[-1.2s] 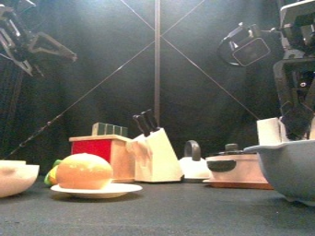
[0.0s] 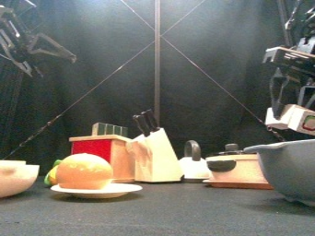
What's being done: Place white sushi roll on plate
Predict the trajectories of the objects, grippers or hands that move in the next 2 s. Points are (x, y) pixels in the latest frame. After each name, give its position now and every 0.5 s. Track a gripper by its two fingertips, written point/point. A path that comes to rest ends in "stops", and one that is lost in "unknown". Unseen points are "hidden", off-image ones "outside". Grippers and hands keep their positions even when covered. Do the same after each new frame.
white sushi roll: (294, 120) (293, 141) hidden hidden hidden
right gripper: (277, 119)/(303, 116) (274, 139)/(299, 139) (272, 152)/(296, 154) (270, 155)/(299, 158) (268, 154)/(302, 159)

